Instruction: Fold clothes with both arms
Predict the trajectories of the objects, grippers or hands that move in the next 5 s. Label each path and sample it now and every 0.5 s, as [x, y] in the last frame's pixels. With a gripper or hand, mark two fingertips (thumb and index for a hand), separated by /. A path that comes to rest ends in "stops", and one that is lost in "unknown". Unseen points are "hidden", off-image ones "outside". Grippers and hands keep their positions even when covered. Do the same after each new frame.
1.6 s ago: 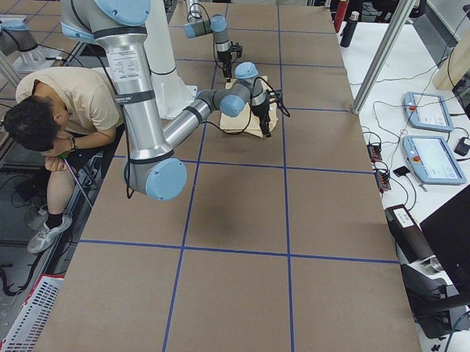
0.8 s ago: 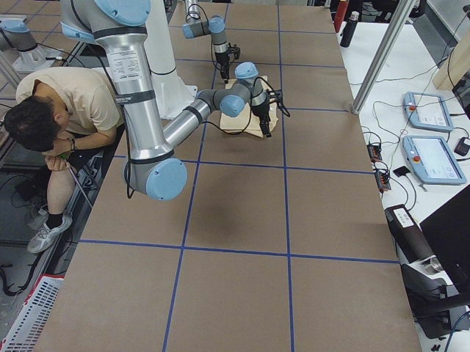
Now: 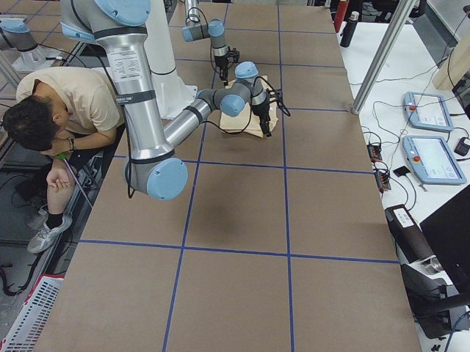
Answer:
pale yellow shirt: [249, 108] [252, 103] [254, 98] [264, 94] [276, 91] [280, 89] stops
robot's left gripper: [227, 86]/[226, 87] [231, 83]/[230, 83] [252, 73]/[252, 73] [290, 71]/[290, 71] [310, 75]/[310, 75] [311, 64]/[308, 71] [306, 56]/[301, 65] stops
robot's right gripper: [269, 122]/[269, 136] [269, 122]/[269, 136] [269, 122]/[269, 136] [268, 122]/[269, 136] [268, 122]/[269, 136] [269, 114]/[269, 127] [266, 92]/[263, 104] [262, 87]/[257, 97] [256, 94]/[253, 99] [255, 97]/[253, 101] [256, 98]/[253, 103]

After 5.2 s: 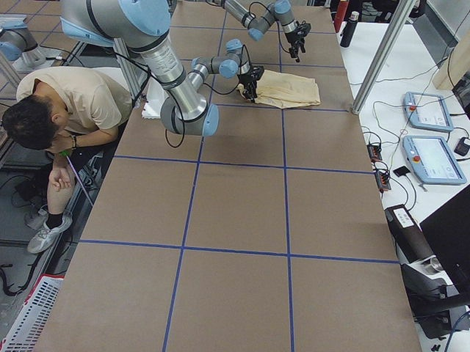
pale yellow shirt: [280, 89] [276, 93] [272, 97] [268, 100] [266, 100] stops
robot's right gripper: [256, 98]/[253, 103] [254, 100]/[253, 103] [251, 108]/[251, 108] [244, 117]/[244, 117] [237, 114]/[237, 114] [235, 112]/[235, 114] [244, 98]/[242, 107] [255, 89]/[252, 99] [256, 97]/[256, 103] [254, 103]/[256, 107] [253, 115]/[256, 118]

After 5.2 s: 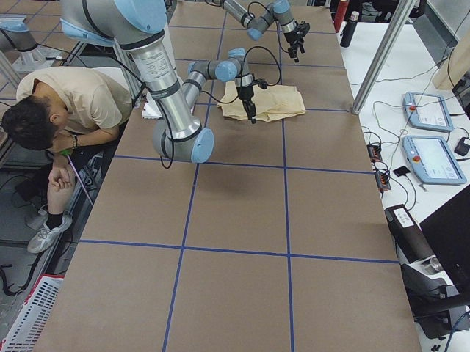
green-handled reacher stick: [78, 175] [78, 175] [77, 176] [77, 176] [77, 176] [78, 175] [78, 174] [80, 172] [85, 164] [90, 157] [92, 152]
hand on the left: [51, 144]/[48, 150] [52, 144]/[48, 150] [50, 146]/[46, 151] [49, 146]/[45, 151] [49, 147]/[44, 152] [49, 144]/[45, 150] [49, 141]/[45, 147] [52, 138]/[47, 144] [60, 131]/[56, 137] [69, 124]/[64, 130] [73, 120]/[68, 127]
hand on the right: [70, 180]/[65, 188] [71, 180]/[66, 188] [71, 180]/[66, 188] [72, 180]/[66, 188] [72, 180]/[67, 188] [70, 181]/[64, 188] [67, 181]/[61, 189] [67, 178]/[60, 186] [73, 161]/[67, 168] [80, 145]/[74, 151] [83, 136]/[78, 141]
robot's left gripper: [303, 54]/[297, 63] [303, 54]/[297, 63] [303, 54]/[297, 63] [302, 55]/[297, 63] [302, 55]/[297, 64] [302, 55]/[297, 64] [302, 55]/[297, 64] [301, 56]/[296, 64] [283, 58]/[279, 64] [251, 66]/[247, 71] [237, 75]/[234, 80]
robot's right gripper: [250, 120]/[254, 123] [255, 109]/[257, 115] [276, 98]/[276, 105] [283, 100]/[283, 107] [281, 106]/[281, 109] [280, 109]/[280, 109] [279, 121]/[279, 121] [281, 115]/[281, 120] [272, 101]/[272, 112] [251, 98]/[248, 111] [247, 99]/[245, 112]

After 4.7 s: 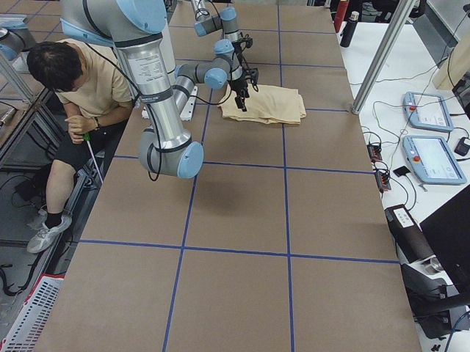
green-handled reacher stick: [93, 154] [91, 150] [89, 147] stops
hand on the left: [73, 120]/[68, 127] [73, 120]/[69, 127] [74, 120]/[69, 127] [74, 120]/[69, 127] [73, 120]/[68, 128] [72, 121]/[67, 128] [73, 113]/[66, 120] [74, 104]/[65, 110] [75, 101]/[66, 107] [76, 101]/[69, 107] [77, 100]/[71, 106]
hand on the right: [83, 136]/[78, 142] [82, 135]/[77, 140] [82, 134]/[77, 139] [83, 138]/[79, 143] [87, 145]/[83, 151] [91, 152]/[87, 159] [93, 153]/[89, 160] [95, 152]/[92, 160] stops
robot's left gripper: [242, 71]/[238, 77] [235, 79]/[233, 82] [233, 80]/[231, 84] [231, 82]/[229, 85] stops
robot's right gripper: [248, 99]/[245, 111] [247, 99]/[245, 112] [247, 99]/[244, 112] [247, 100]/[244, 112] [246, 100]/[244, 112] [246, 100]/[243, 112] [239, 102]/[235, 114] [237, 109]/[234, 118] [237, 112]/[235, 119] stops

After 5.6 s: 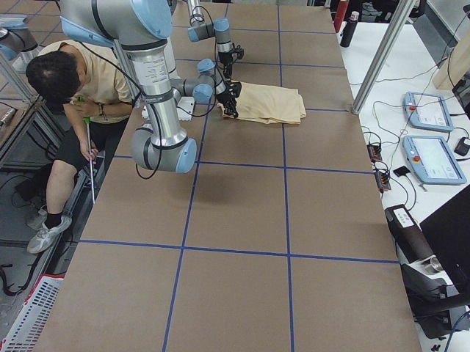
pale yellow shirt: [263, 103] [263, 103] [257, 101] [248, 99] [249, 101] [253, 103] [257, 105] [260, 105] stops
green-handled reacher stick: [90, 148] [90, 147] [90, 147] [90, 147] [91, 145] [94, 142] stops
hand on the right: [96, 152]/[93, 160] [97, 152]/[93, 160] [97, 152]/[94, 160] [98, 152]/[94, 160] [99, 154]/[96, 162] [101, 157]/[99, 165] stops
robot's left gripper: [230, 85]/[230, 85] [230, 85]/[230, 85] [228, 77]/[228, 77] [220, 71]/[220, 71] [215, 68]/[214, 68] [230, 74]/[230, 74] [249, 71]/[249, 71] [260, 72]/[260, 73] [269, 76]/[269, 76] [277, 70]/[275, 76] [285, 56]/[280, 65]
robot's right gripper: [237, 115]/[236, 119] [237, 118]/[237, 118] [237, 111]/[237, 111] [226, 104]/[226, 105] [222, 102]/[222, 102] [242, 108]/[242, 108] [256, 108]/[256, 108] [266, 106]/[266, 106] [272, 110]/[272, 111] [279, 108]/[278, 116] [269, 89]/[266, 101]

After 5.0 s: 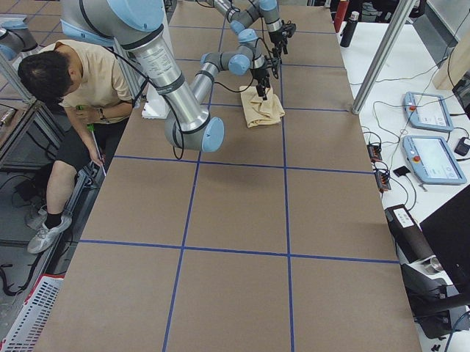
pale yellow shirt: [262, 106] [262, 106] [262, 106] [266, 106] [270, 106] [274, 106] stops
robot's left gripper: [286, 56]/[280, 65] [288, 52]/[283, 61] [288, 52]/[283, 61] [288, 52]/[283, 61] [288, 51]/[283, 60] [288, 51]/[282, 60] [287, 50]/[281, 59] [283, 42]/[277, 50] [280, 11]/[272, 20] outside outside
robot's right gripper: [268, 89]/[265, 100] [256, 83]/[251, 92] [255, 91]/[251, 97] [257, 95]/[255, 99] [280, 101]/[280, 101] [297, 97]/[297, 98] [296, 92]/[295, 100] [293, 97]/[294, 108] [284, 123]/[288, 137] [268, 186]/[276, 205] [241, 235]/[245, 262]

